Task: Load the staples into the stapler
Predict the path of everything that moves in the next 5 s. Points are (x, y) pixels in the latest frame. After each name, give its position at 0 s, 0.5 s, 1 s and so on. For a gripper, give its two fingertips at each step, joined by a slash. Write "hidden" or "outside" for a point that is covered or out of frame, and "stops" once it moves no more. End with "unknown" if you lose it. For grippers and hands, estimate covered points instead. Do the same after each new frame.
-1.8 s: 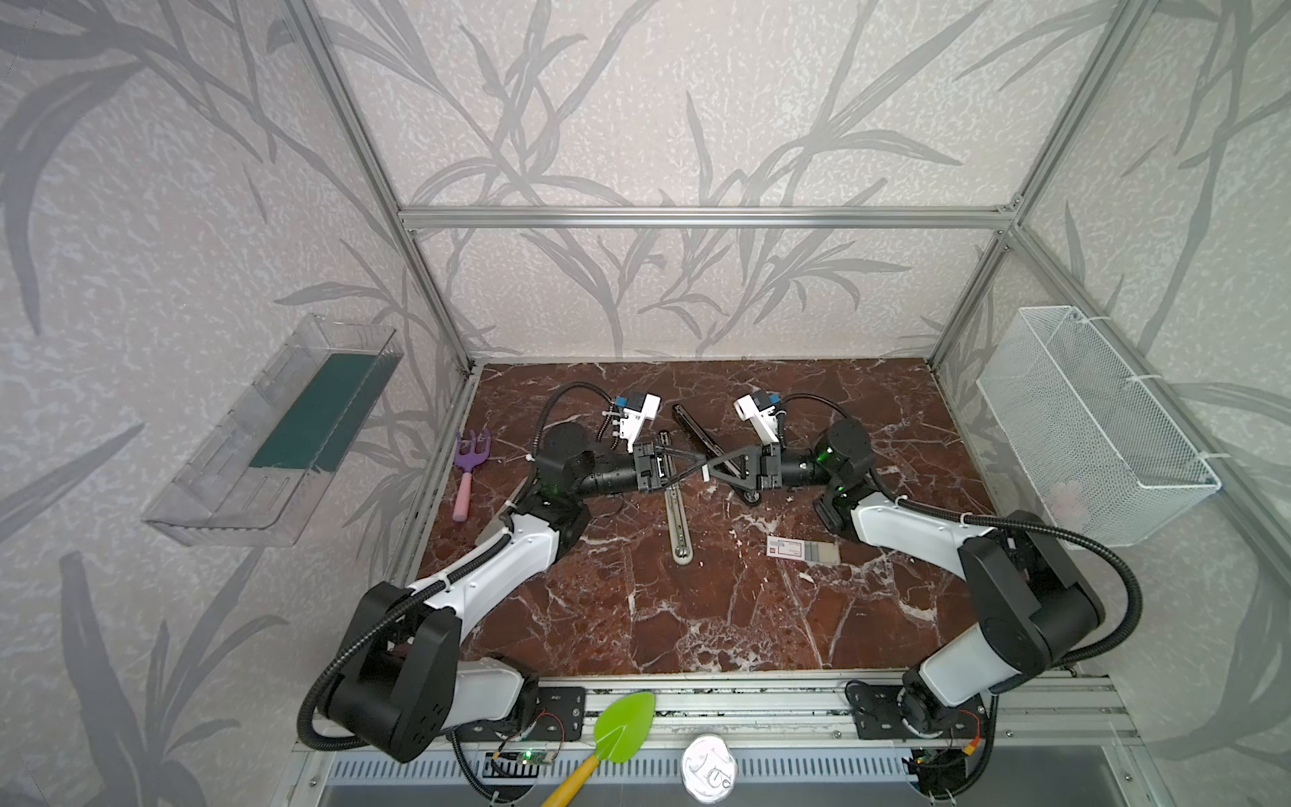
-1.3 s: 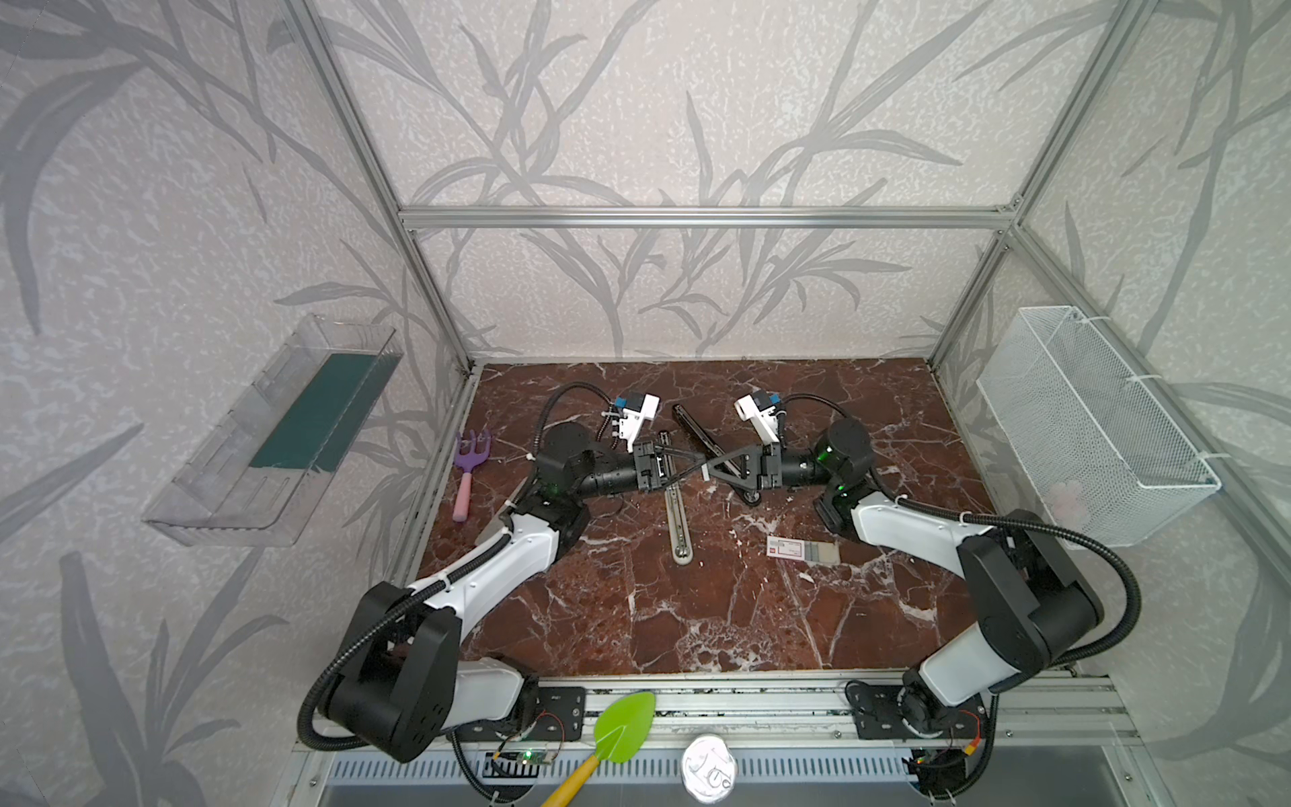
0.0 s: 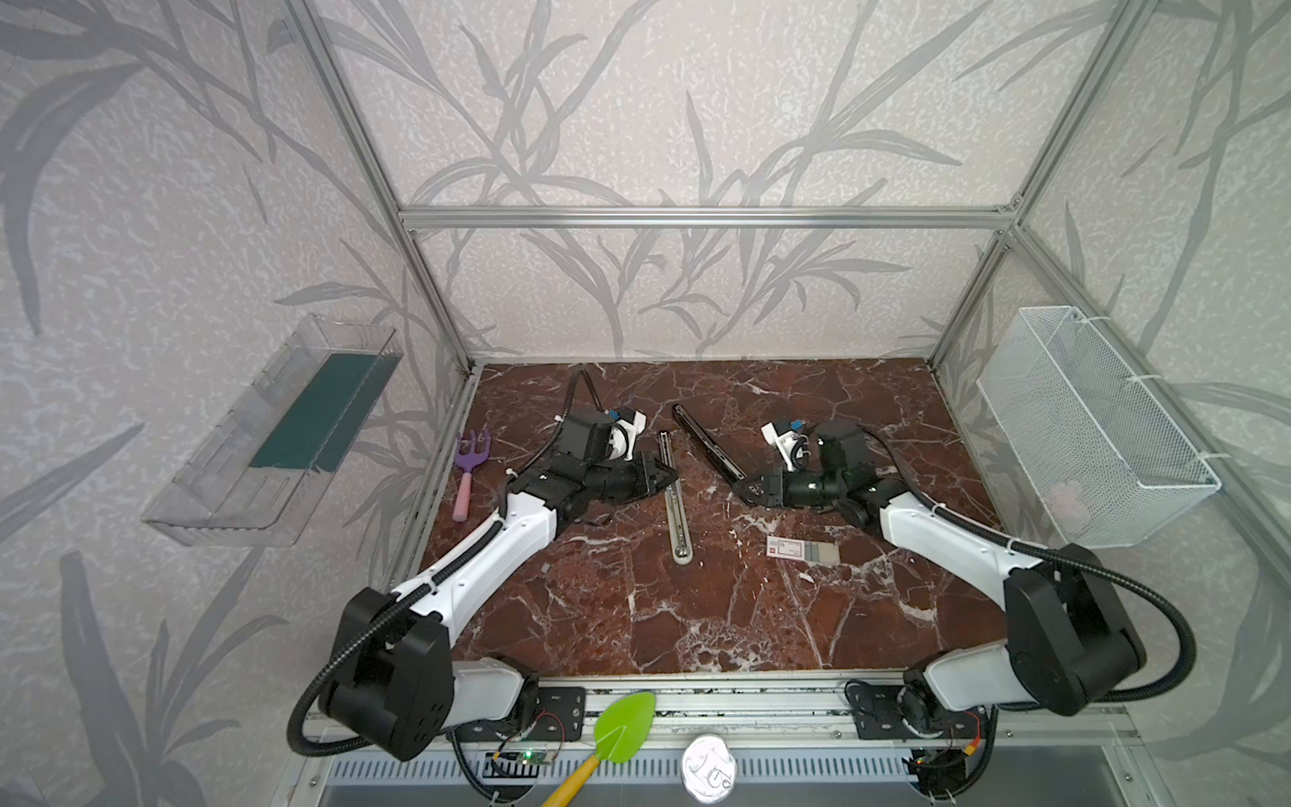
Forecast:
robot's right gripper: (732, 489)/(737, 490) (699, 545)/(705, 546) (680, 543)/(685, 543) (717, 531)/(722, 531) (726, 528)/(731, 528) (732, 528)/(737, 528) stops

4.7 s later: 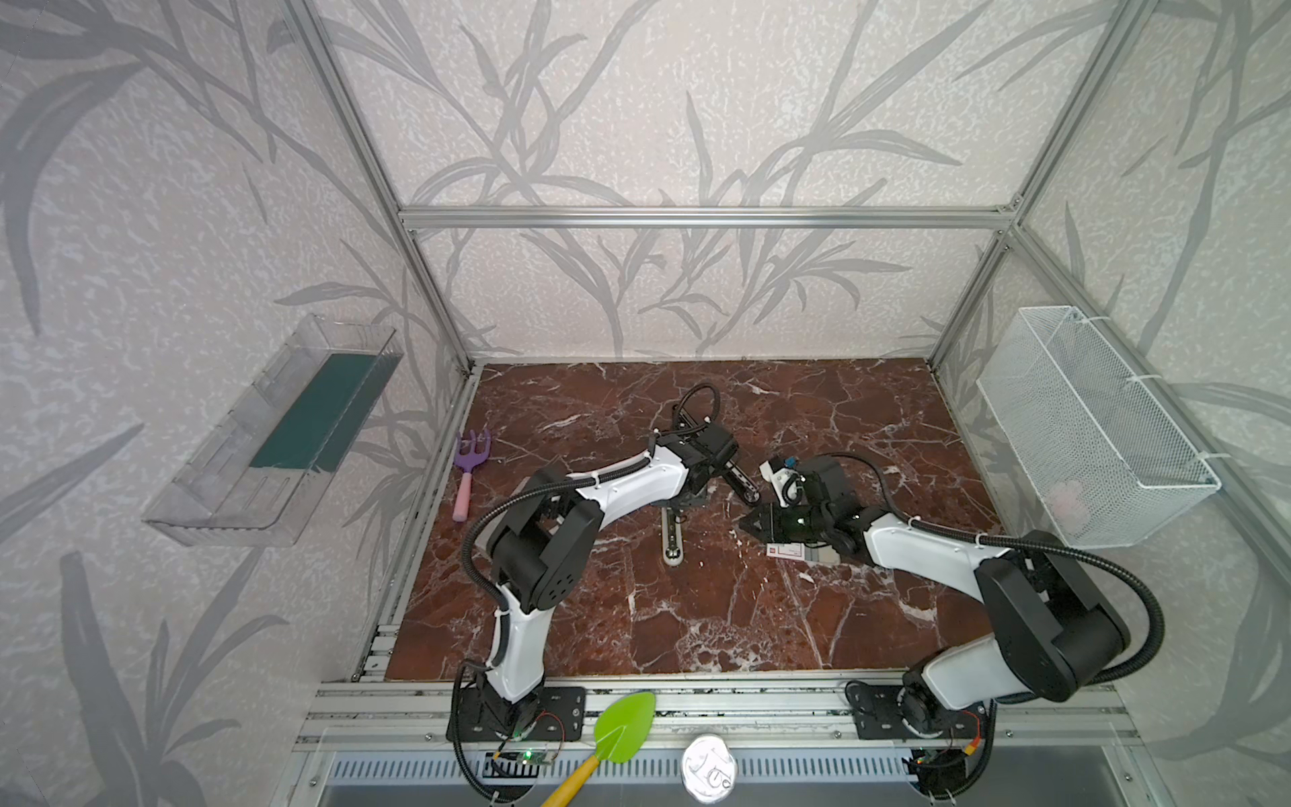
robot's left gripper: (671, 494)/(674, 494) (668, 495)/(676, 495) (667, 495)/(679, 495) (630, 518)/(648, 517) (597, 546)/(615, 539) (595, 553)/(613, 546) (594, 557)/(612, 550) (596, 556)/(613, 549) (597, 554)/(614, 547) (607, 552)/(628, 543) (639, 503)/(664, 494)
robot's right gripper: (740, 525)/(745, 525) (741, 526)/(746, 526) (741, 527)/(746, 527) (710, 494)/(718, 493) (664, 492)/(675, 488) (656, 487)/(670, 483) (652, 495)/(665, 491) (653, 503)/(666, 499) (654, 518)/(666, 514) (664, 516)/(678, 511) (731, 517)/(745, 515)

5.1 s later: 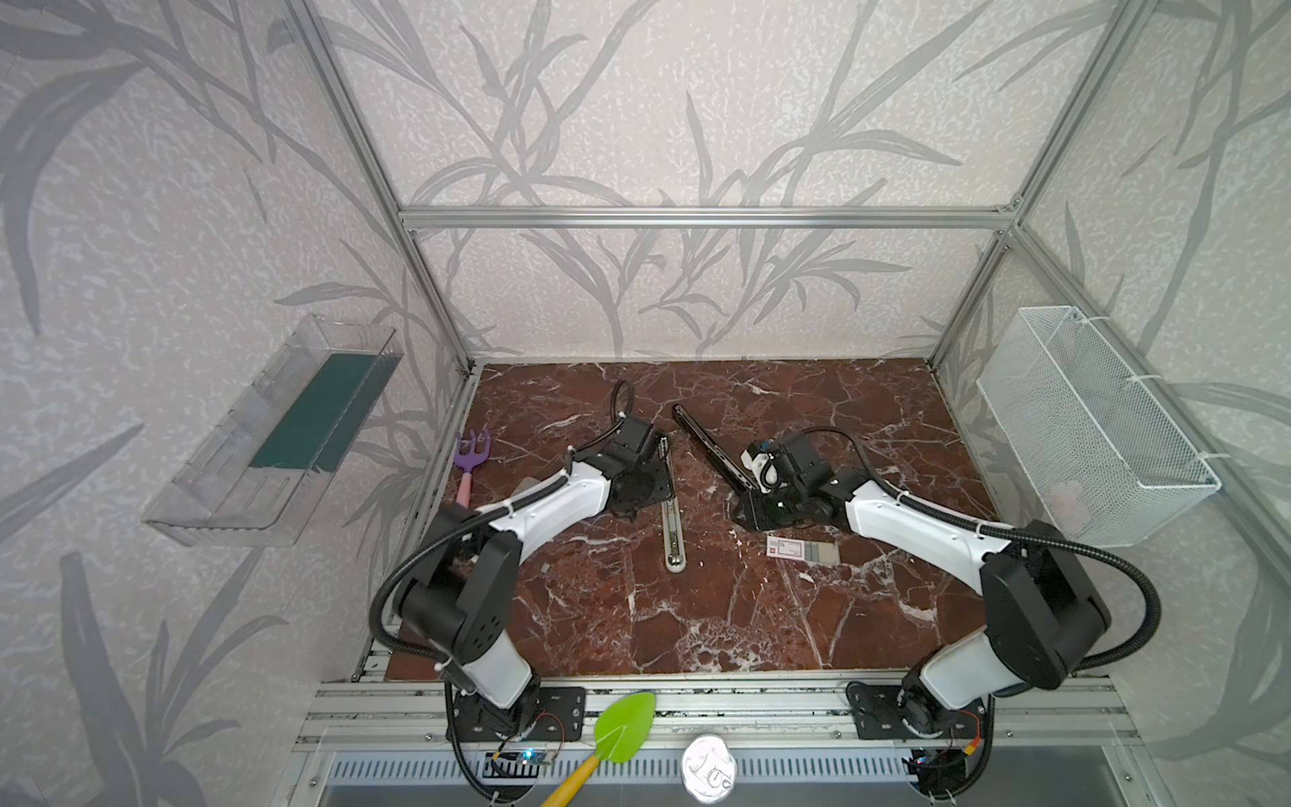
beige stapler: (672, 508) (672, 508) (662, 515) (666, 529) (674, 537) (678, 538) (680, 535) stops
robot's left gripper: (644, 494)/(670, 486) (655, 472)/(674, 469) (662, 472)/(670, 472) (680, 487)/(689, 489) (690, 489)/(699, 492) (695, 490)/(703, 493) (699, 489)/(707, 492) (687, 482)/(704, 489) (639, 542)/(662, 548) (640, 558)/(659, 566) (646, 567)/(660, 573)
robot's right gripper: (733, 518)/(747, 516) (745, 514)/(758, 514) (745, 510)/(758, 510) (735, 466)/(748, 469) (725, 454)/(735, 461) (707, 457)/(716, 465) (703, 453)/(707, 459) (707, 451)/(710, 455) (716, 447)/(720, 451) stops

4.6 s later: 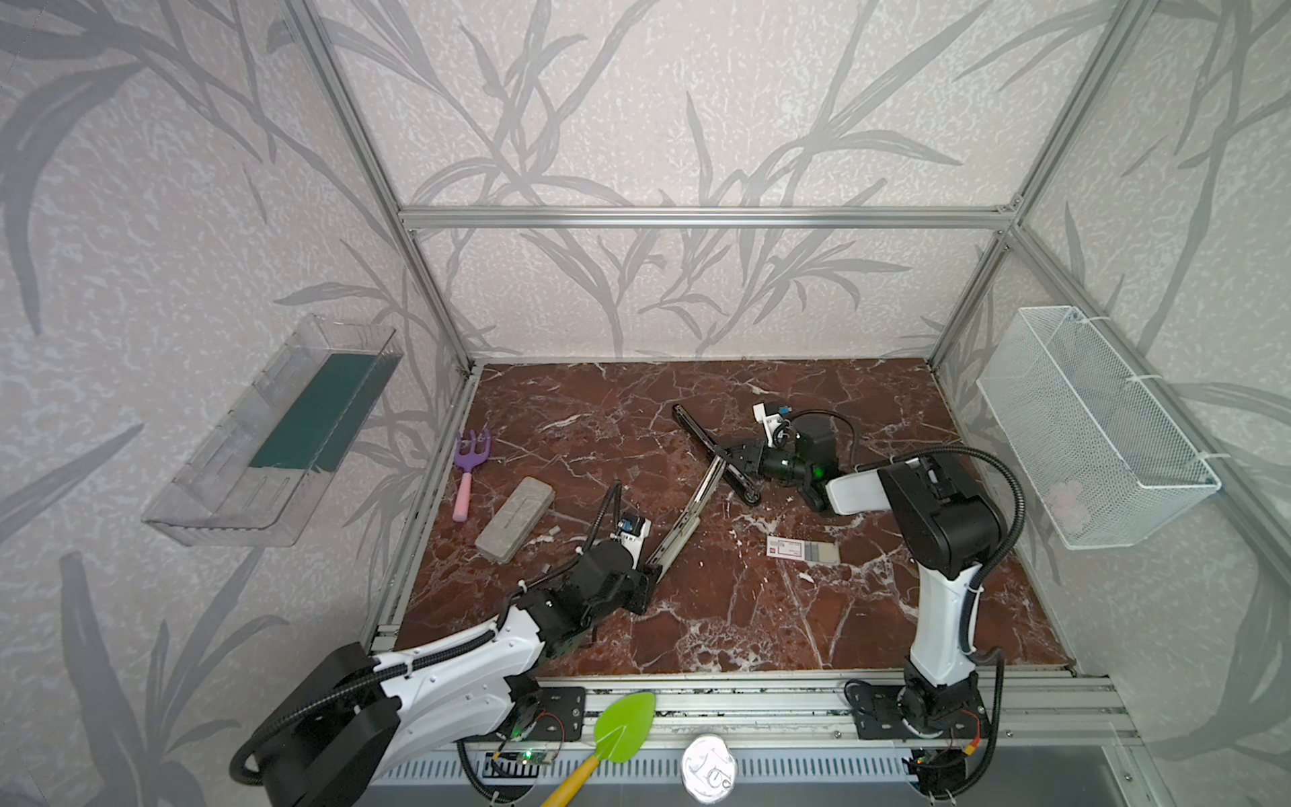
beige stapler: (684, 525) (684, 527) (684, 529) (683, 535) (681, 546) (677, 557) (674, 564) stops
robot's right gripper: (717, 450)/(721, 453) (717, 450)/(721, 453) (717, 452)/(722, 454) (700, 457)/(709, 452) (686, 479)/(696, 470) (679, 502)/(689, 490) (676, 518)/(687, 506) (674, 532)/(684, 519) (670, 540)/(680, 527) (665, 547)/(675, 533) (661, 551)/(670, 537)

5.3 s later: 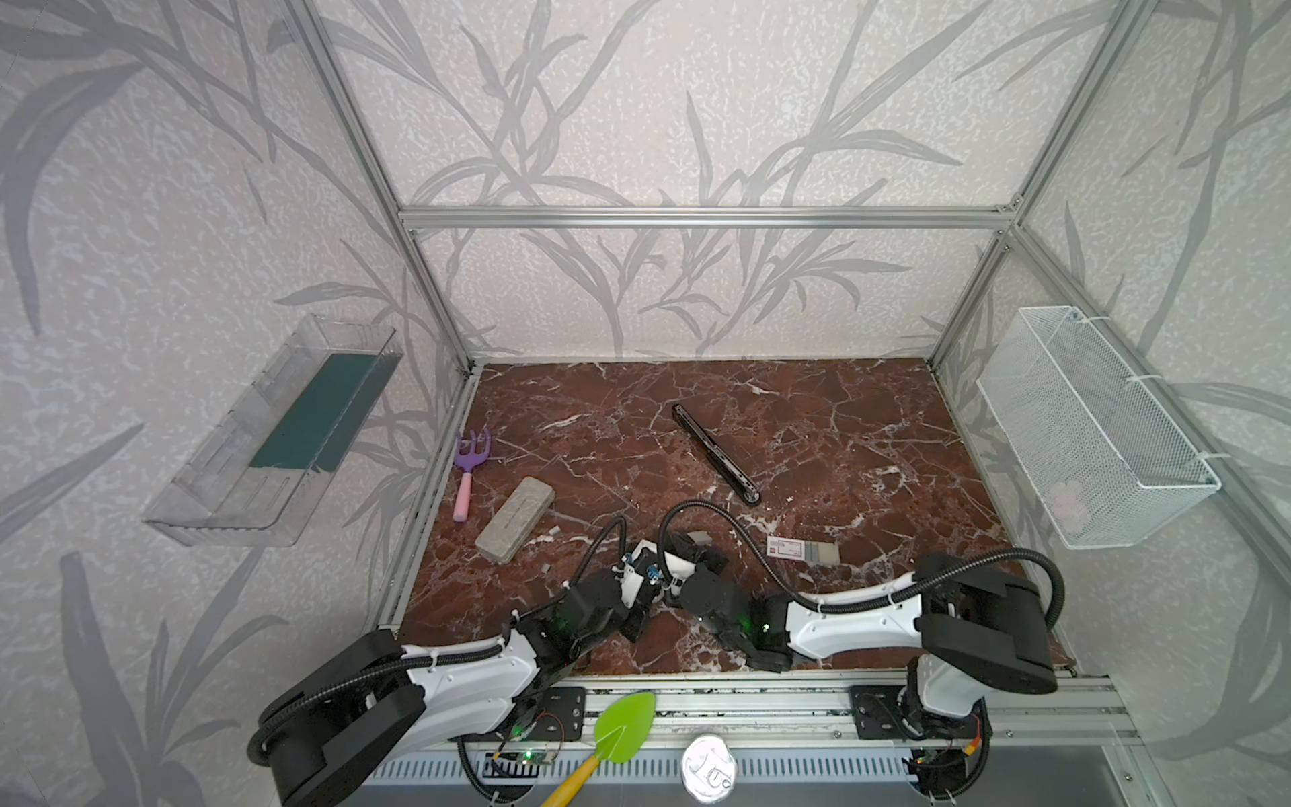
beige stapler: (670, 567) (670, 561) (664, 555) (656, 538) (645, 512) (641, 491) (637, 470) stops
black stapler: (716, 454) (716, 454) (716, 454) (716, 454) (716, 454) (716, 454) (716, 454) (716, 454) (716, 455) (714, 457) (698, 489)
robot's left gripper: (654, 582)/(658, 585) (653, 578)/(657, 581) (646, 574)/(650, 577) (641, 556)/(645, 558) (636, 514)/(641, 515) (632, 480)/(637, 481) (629, 485)/(648, 488) (614, 472)/(633, 470) (632, 505)/(648, 501) (630, 514)/(646, 510) (637, 517)/(652, 512)
robot's right gripper: (659, 553)/(668, 539) (641, 582)/(654, 561) (637, 582)/(654, 558) (679, 554)/(698, 536) (709, 538)/(730, 523) (722, 537)/(743, 524) (728, 532)/(749, 519) (748, 504)/(769, 497) (724, 469)/(745, 465) (724, 479)/(738, 475) (709, 519)/(716, 517)

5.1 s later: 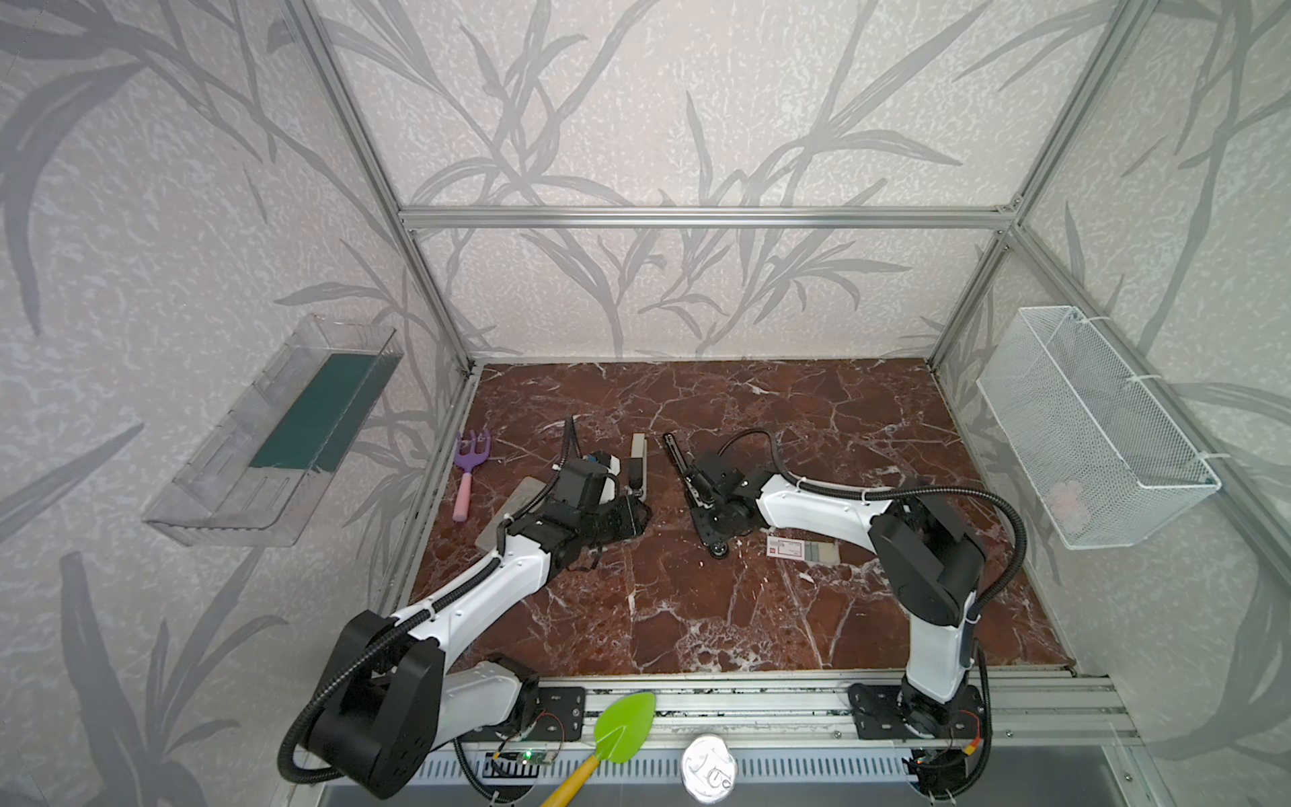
silver staple strip: hidden hidden hidden hidden hidden hidden hidden (741, 481) (721, 486) (718, 495) (716, 496)
robot's left gripper: (637, 517)/(653, 513) (645, 512)/(660, 507) (692, 522)/(708, 522) (699, 528)/(716, 529) (698, 527)/(715, 527) (696, 526)/(713, 526) (689, 496)/(706, 495) (693, 476)/(704, 479) (709, 475)/(712, 481) stops
robot's right gripper: (707, 529)/(715, 526) (718, 530)/(730, 527) (817, 531)/(825, 532) (819, 550)/(826, 550) (816, 553)/(821, 554) (821, 554)/(821, 554) (794, 507)/(795, 507) (739, 485)/(739, 485) (722, 489)/(722, 489) stops

